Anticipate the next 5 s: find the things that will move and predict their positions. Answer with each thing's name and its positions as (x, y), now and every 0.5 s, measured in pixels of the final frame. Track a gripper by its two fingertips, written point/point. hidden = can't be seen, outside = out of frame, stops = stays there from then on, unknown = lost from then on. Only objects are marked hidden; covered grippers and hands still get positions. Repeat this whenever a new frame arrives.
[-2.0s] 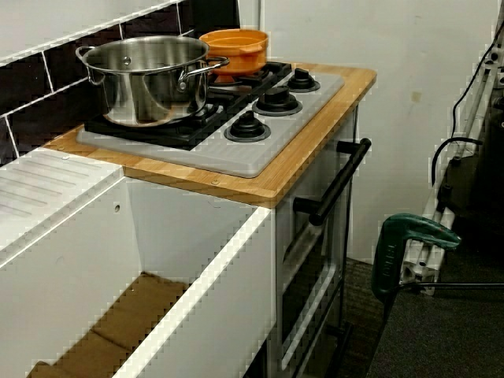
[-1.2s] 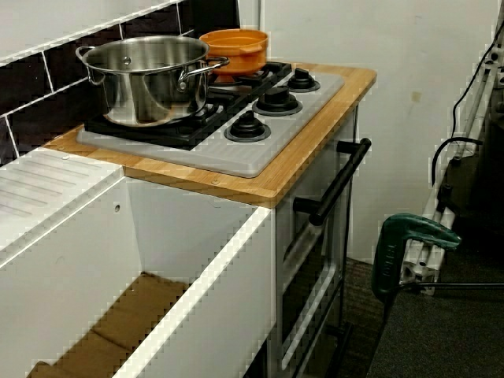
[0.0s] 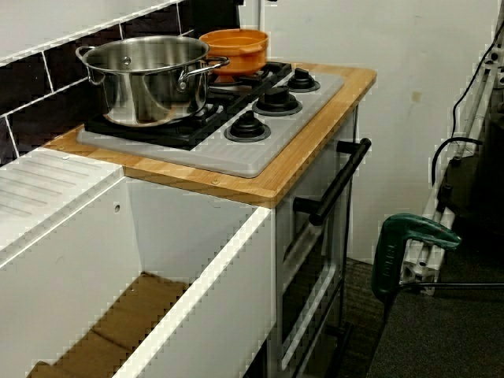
black robot gripper: (237, 6)/(272, 2) (237, 15)/(271, 11) (238, 25)/(271, 21) (238, 34)/(270, 31) (239, 37)/(271, 34) (240, 38)/(271, 35) (242, 41)/(267, 38) (244, 44)/(263, 41) (243, 41)/(263, 38) (240, 37)/(264, 33) (238, 32)/(265, 28)

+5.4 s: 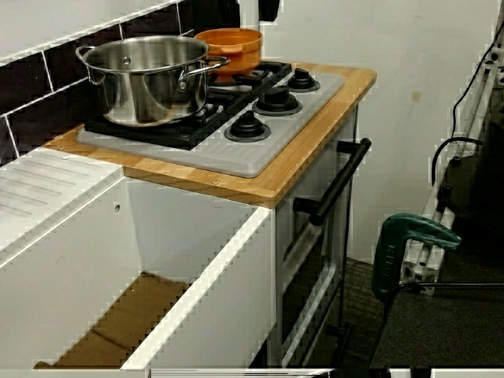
black robot gripper: (232, 24)/(267, 21) (225, 28)/(264, 25) (219, 32)/(261, 28) (239, 33)/(281, 31) (240, 30)/(282, 27) (234, 28)/(276, 26) (234, 40)/(275, 39) (235, 47)/(272, 46) (237, 54)/(269, 54) (244, 53)/(264, 54) (251, 50)/(263, 52)

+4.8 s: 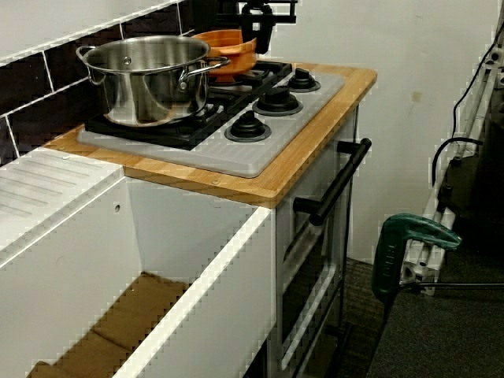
orange pot: (224, 53) (229, 49) (233, 46) (236, 46) (238, 50) stops
black robot gripper: (249, 52)/(261, 54) (254, 47)/(266, 49) (259, 43)/(272, 44) (258, 41)/(277, 41) (252, 41)/(283, 38) (245, 40)/(283, 34) (231, 31)/(264, 27) (218, 28)/(246, 25) (213, 41)/(239, 37) (216, 47)/(237, 42) (219, 52)/(234, 46)

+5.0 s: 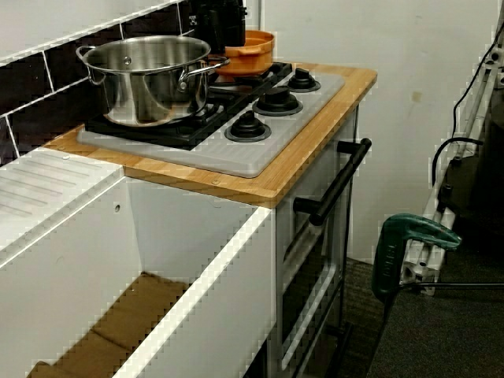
orange pot: (240, 53) (244, 38) (249, 23) (250, 15) (250, 10) (250, 9) (249, 20) (249, 31) (244, 44) (239, 54) (239, 54)
black robot gripper: (219, 52)/(234, 46) (221, 37)/(235, 32) (224, 22)/(235, 17) (224, 13)/(235, 8) (224, 9)/(235, 4) (223, 8)/(234, 3) (219, 18)/(229, 12) (214, 27)/(225, 22) (201, 33)/(219, 32) (190, 37)/(216, 40) (191, 38)/(226, 38)

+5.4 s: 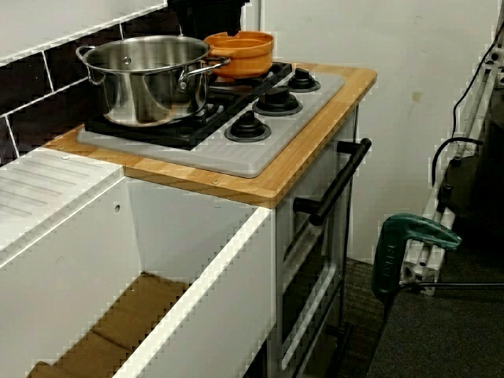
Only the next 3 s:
black robot gripper: (191, 39)/(233, 36) (200, 35)/(239, 36) (208, 32)/(245, 35) (216, 28)/(251, 35) (217, 29)/(249, 36) (216, 31)/(245, 38) (214, 36)/(242, 45)

